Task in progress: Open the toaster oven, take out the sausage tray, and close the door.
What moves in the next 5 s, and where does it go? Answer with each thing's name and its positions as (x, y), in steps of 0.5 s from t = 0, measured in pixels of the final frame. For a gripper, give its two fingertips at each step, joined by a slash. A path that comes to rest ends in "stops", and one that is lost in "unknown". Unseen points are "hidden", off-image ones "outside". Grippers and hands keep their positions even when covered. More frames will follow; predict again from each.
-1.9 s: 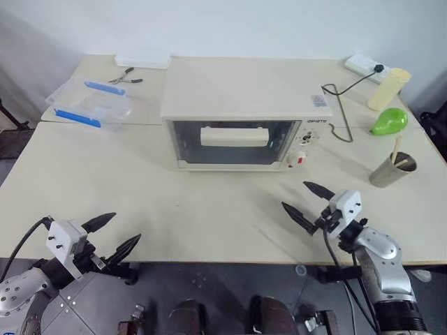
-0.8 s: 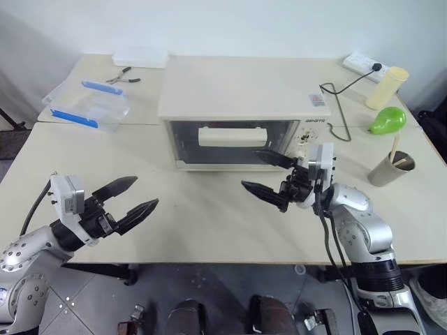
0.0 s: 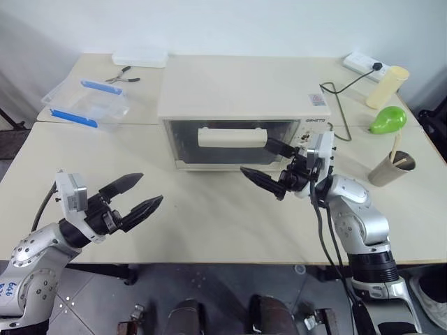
glass oven door with white handle: (232, 143) (231, 154) (229, 158) (236, 169) (231, 186) (227, 194) stops
ridged metal baking tray: hidden (225, 122) (225, 122) (225, 122) (225, 122) (225, 122) (225, 122) (225, 122) (225, 122) (215, 132) (220, 148)
red sausage: hidden (212, 122) (212, 122) (212, 122) (212, 122) (212, 122) (210, 121) (208, 120) (207, 120) (202, 131) (206, 146)
left gripper: (143, 173)/(163, 196) (135, 146)/(154, 164) (161, 120)/(166, 124) (179, 141)/(181, 145) (191, 171)/(192, 174) (190, 184)/(194, 189) (179, 175)/(190, 187) (168, 166)/(187, 186) (160, 147)/(184, 169) (160, 133)/(182, 156) (164, 133)/(184, 155)
right gripper: (256, 137)/(240, 167) (256, 159)/(244, 195) (254, 164)/(242, 203) (278, 181)/(266, 216) (305, 164)/(288, 197) (282, 150)/(270, 183) (258, 143)/(252, 163) (234, 135)/(234, 144) (224, 133)/(225, 136) (219, 146)/(220, 148) (225, 164)/(225, 168)

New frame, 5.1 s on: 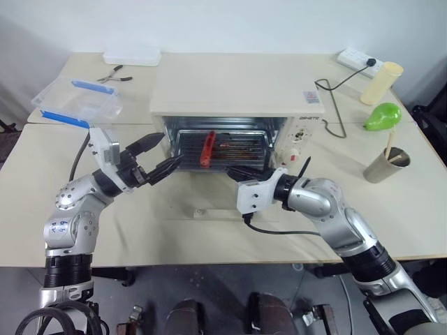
glass oven door with white handle: (227, 194) (227, 194) (227, 194) (227, 194) (227, 194) (227, 194) (227, 194) (227, 194) (226, 187) (227, 164) (228, 143)
ridged metal baking tray: (221, 151) (232, 164) (235, 169) (233, 174) (226, 174) (210, 184) (156, 218) (98, 211) (90, 207) (122, 216) (156, 223)
red sausage: (207, 149) (217, 162) (219, 168) (217, 173) (211, 174) (195, 184) (137, 225) (92, 228) (77, 234) (103, 238) (131, 241)
left gripper: (165, 133)/(184, 156) (169, 143)/(185, 163) (176, 150)/(189, 167) (186, 176)/(184, 179) (190, 186)/(188, 189) (175, 198)/(173, 201) (120, 239)/(119, 242) (85, 246)/(86, 250) (82, 241)/(84, 245) (105, 246)/(106, 249) (131, 249)/(131, 253)
right gripper: (227, 167)/(227, 172) (240, 181)/(240, 186) (244, 187)/(245, 191) (246, 191)/(247, 195) (240, 194)/(242, 200) (244, 188)/(242, 209) (284, 194)/(280, 230) (292, 200)/(292, 202) (273, 195)/(272, 198) (286, 178)/(282, 190) (300, 167)/(293, 188)

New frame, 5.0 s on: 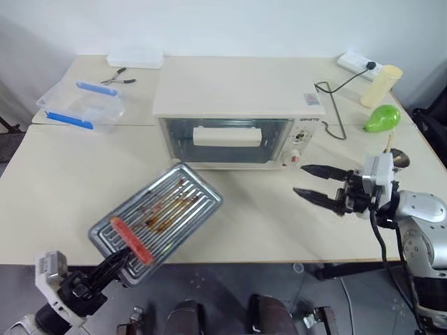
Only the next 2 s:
ridged metal baking tray: (156, 223) (207, 223) (246, 214) (243, 217) (239, 216)
red sausage: (131, 241) (175, 230) (216, 216) (249, 214) (273, 210)
left gripper: (131, 249)/(131, 253) (172, 234)/(171, 238) (211, 218)/(208, 220) (199, 215)/(200, 219) (139, 202)/(155, 214)
right gripper: (300, 167)/(293, 188) (306, 195)/(298, 232) (313, 202)/(301, 239) (314, 199)/(300, 236) (311, 195)/(299, 232)

